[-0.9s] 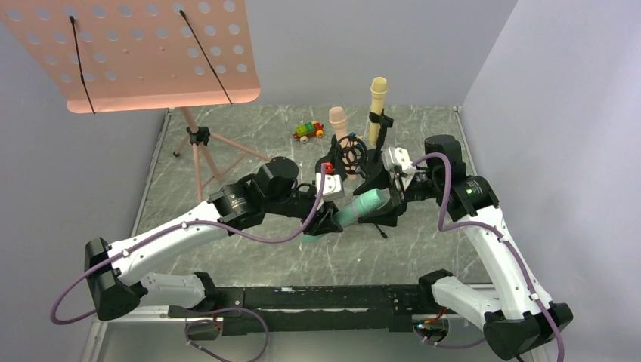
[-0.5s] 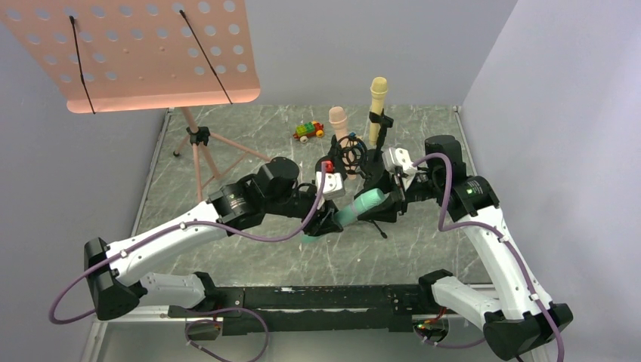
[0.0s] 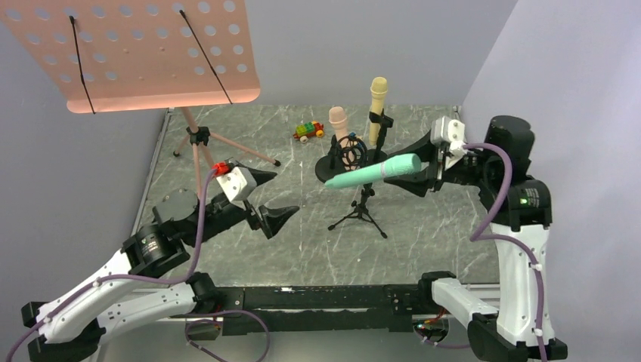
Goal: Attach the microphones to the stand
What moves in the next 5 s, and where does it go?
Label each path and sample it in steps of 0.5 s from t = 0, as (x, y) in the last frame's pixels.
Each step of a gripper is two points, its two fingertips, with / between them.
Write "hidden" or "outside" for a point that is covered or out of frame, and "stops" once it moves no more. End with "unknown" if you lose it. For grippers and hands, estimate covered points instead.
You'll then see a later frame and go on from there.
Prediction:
mint green microphone: (375, 172) (395, 151) (388, 147) (385, 145) (379, 148) (359, 154) (347, 158) stops
robot's left gripper: (278, 174)/(299, 205) (261, 199)/(284, 223) (259, 199)/(283, 223) (260, 200)/(284, 223) (261, 199)/(285, 222) (262, 200)/(286, 223) (261, 200)/(284, 223) (262, 197)/(286, 218) (220, 185)/(249, 190) (208, 189)/(239, 197) (210, 192)/(240, 202)
robot's right gripper: (384, 177)/(387, 157) (400, 156)/(409, 138) (395, 151)/(403, 136) (386, 149)/(395, 134) (380, 150)/(388, 134) (361, 155)/(369, 140) (350, 163)/(360, 144) (397, 149)/(423, 126) (440, 155)/(473, 162) (459, 151)/(493, 164) (459, 154)/(493, 167)

